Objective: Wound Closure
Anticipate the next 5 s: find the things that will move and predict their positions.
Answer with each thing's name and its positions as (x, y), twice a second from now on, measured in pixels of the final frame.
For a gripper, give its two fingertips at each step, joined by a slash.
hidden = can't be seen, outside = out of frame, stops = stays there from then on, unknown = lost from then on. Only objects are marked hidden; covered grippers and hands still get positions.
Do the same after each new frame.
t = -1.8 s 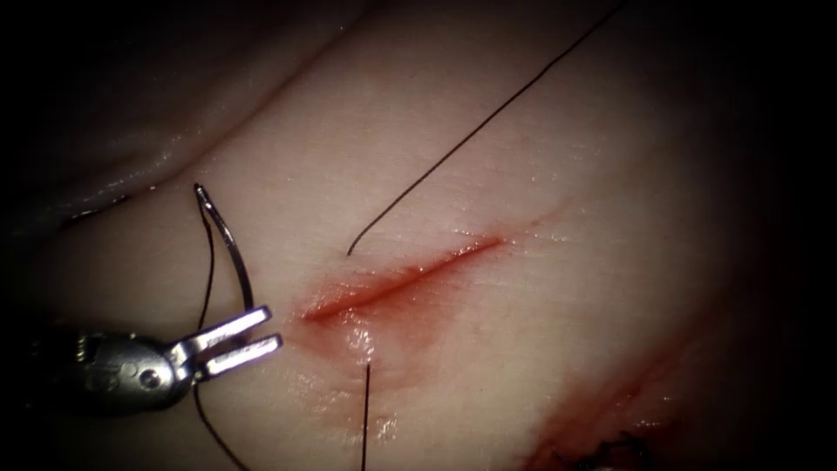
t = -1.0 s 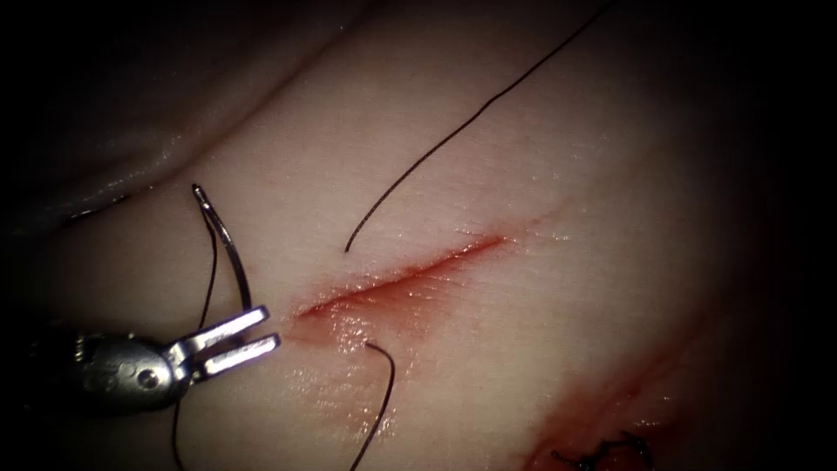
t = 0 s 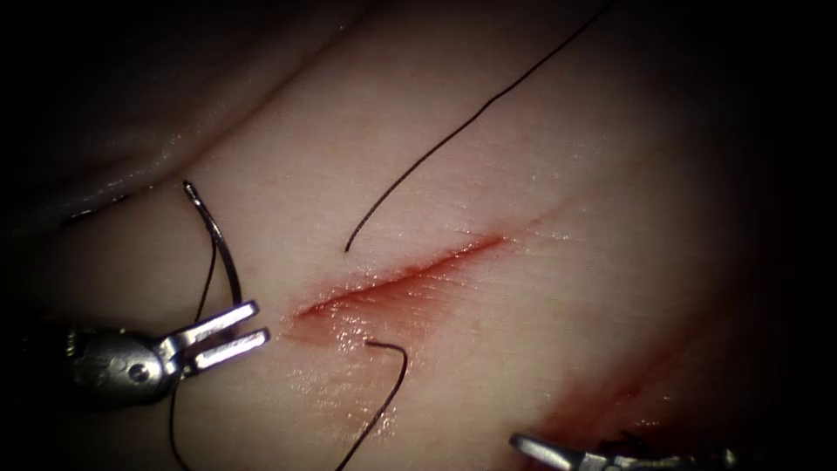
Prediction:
right gripper: (513, 441)/(497, 469) (467, 390)/(449, 436) (421, 338)/(400, 402) (394, 307)/(371, 381) outside outside outside (396, 434)/(392, 469) (415, 368)/(408, 441) (395, 325)/(386, 399) (385, 341)/(380, 377)

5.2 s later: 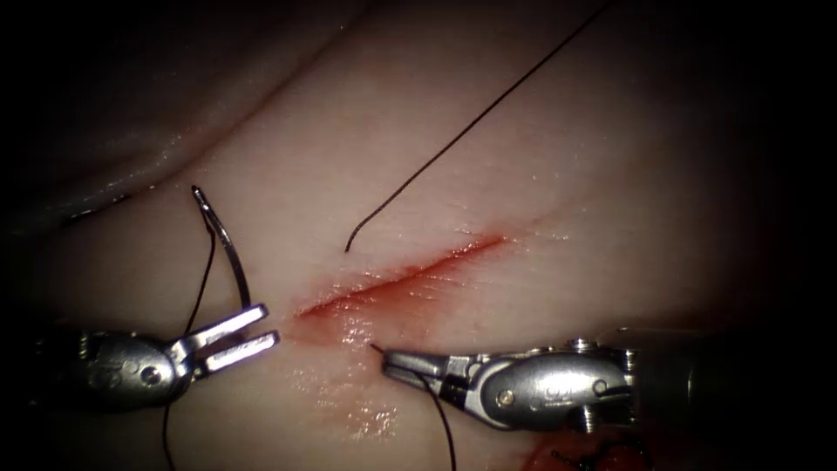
right gripper: (386, 357)/(383, 368) outside outside (420, 403)/(415, 453) (403, 340)/(395, 415) (389, 330)/(385, 366) (402, 375)/(400, 385) outside outside (390, 349)/(391, 424) (384, 356)/(384, 380)

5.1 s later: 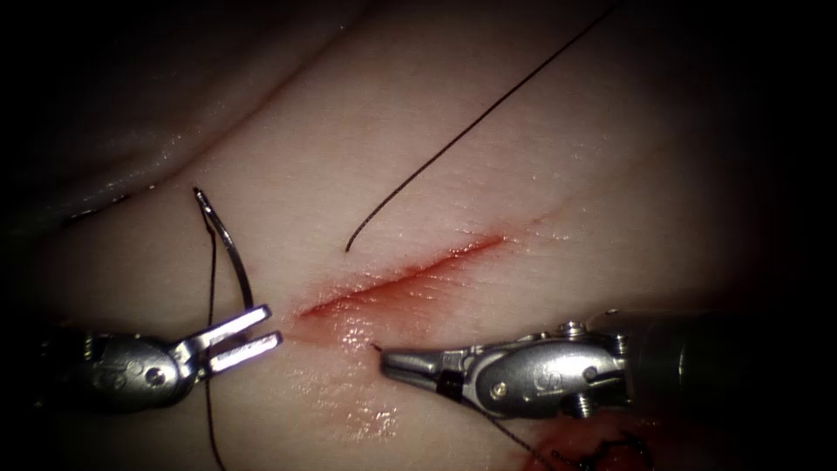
curved suture needle: (235, 262) (235, 262) (235, 262) (235, 262) (235, 262) (236, 262) (239, 263) (244, 264) (250, 266) (252, 267) (256, 270)
black suture thread: (386, 258) (374, 251) (367, 248) (369, 249) (373, 252) (374, 253) (371, 249) (374, 252) (378, 255) (376, 254) (366, 247)
left gripper: (268, 311)/(281, 339) (268, 311)/(281, 339) (268, 311)/(281, 339) (268, 311)/(281, 339) (268, 311)/(281, 339) (268, 311)/(281, 339) (271, 312)/(284, 339) (277, 313)/(290, 340) (284, 314)/(296, 341) (286, 315)/(297, 342) (290, 317)/(302, 343)
right gripper: (383, 357)/(382, 369) outside outside outside (397, 355)/(394, 420) (389, 379)/(387, 391) (428, 433)/(425, 450) (409, 385)/(407, 431) (390, 338)/(388, 412) (395, 360)/(393, 410) (437, 469)/(435, 469)

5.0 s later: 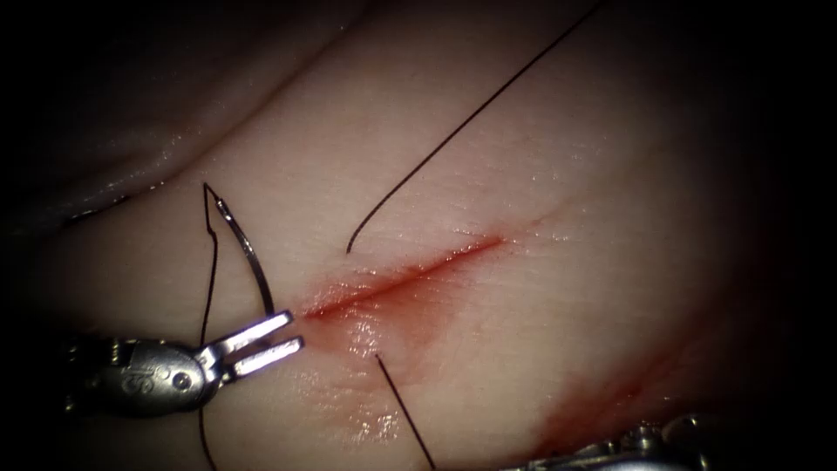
black suture thread: (366, 247) (366, 249) (366, 250) (365, 250) (347, 254) (315, 262) (310, 266) (309, 267) (300, 268) (285, 282) (286, 311)
right gripper: (437, 469)/(435, 469) outside (388, 359)/(388, 419) (391, 370)/(390, 408) (402, 396)/(399, 408) outside (413, 395)/(412, 451) (371, 346)/(372, 406) (391, 394)/(388, 404) (405, 467)/(404, 469) outside

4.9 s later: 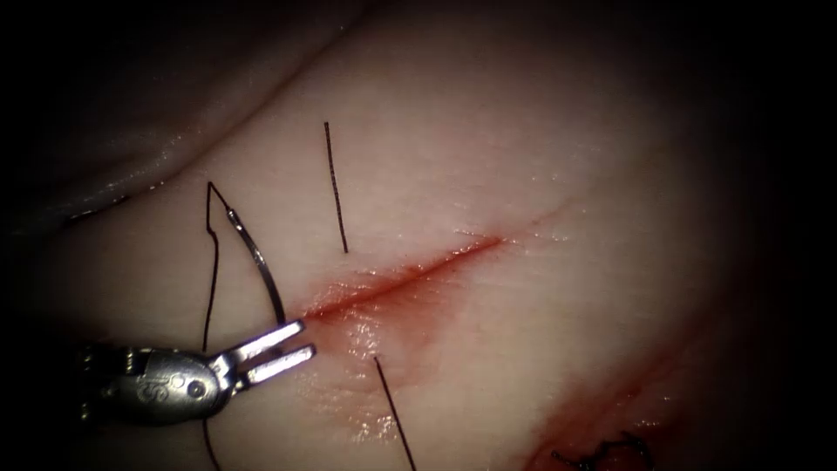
curved suture needle: (268, 279) (268, 279) (268, 279) (268, 279) (268, 279) (268, 279) (267, 279) (260, 280) (205, 262) (141, 229) (132, 206)
black suture thread: (285, 309) (288, 321) (289, 322) (289, 322) (289, 323) (287, 326) (285, 320) (283, 317) (267, 312) (246, 306) (242, 307)
left gripper: (302, 326)/(314, 352) (302, 326)/(314, 352) (302, 326)/(315, 352) (302, 326)/(315, 352) (302, 327)/(315, 352) (302, 327)/(315, 352) (301, 327)/(314, 352) (295, 326)/(307, 352) (248, 304)/(262, 330) (193, 259)/(209, 284) (174, 211)/(201, 248)
right gripper: outside outside (467, 313)/(456, 394) (395, 225)/(358, 290) (343, 195)/(311, 241) (326, 196)/(319, 206) (342, 176)/(331, 190) (346, 157)/(320, 194) (381, 125)/(337, 188) (430, 114)/(385, 178) (459, 120)/(417, 184)

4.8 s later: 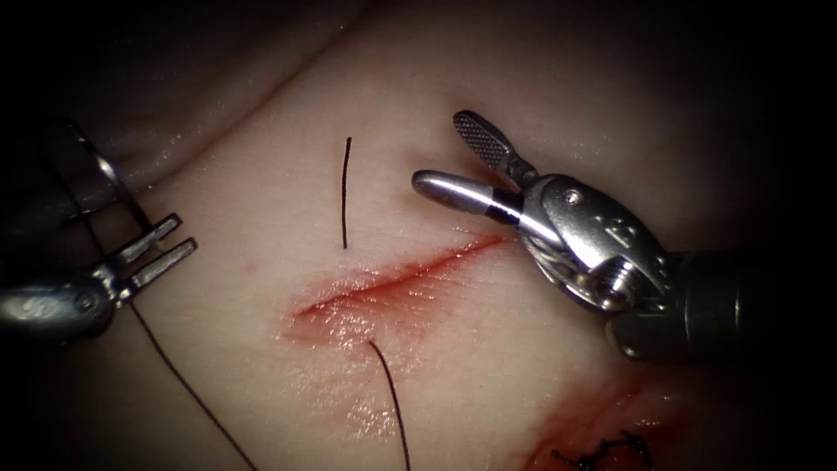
curved suture needle: (128, 200) (137, 215) (146, 229) (152, 238) stops
black suture thread: (245, 305) (239, 309) (232, 314) (229, 317) stops
left gripper: (178, 220)/(195, 243) (169, 199)/(210, 254) (160, 178)/(225, 266) (246, 201)/(303, 298) (368, 287)/(386, 360) (409, 352)/(407, 417) (416, 375)/(410, 437) (442, 413)/(432, 461) (459, 451)/(445, 469) (456, 466)/(445, 469) outside
right gripper: (456, 115)/(413, 179) (463, 126)/(421, 190) (471, 137)/(429, 201) (484, 173)/(445, 246) (549, 188)/(510, 264) (547, 207)/(509, 283) (547, 210)/(509, 286) (547, 214)/(510, 290) (546, 218)/(510, 294) stops

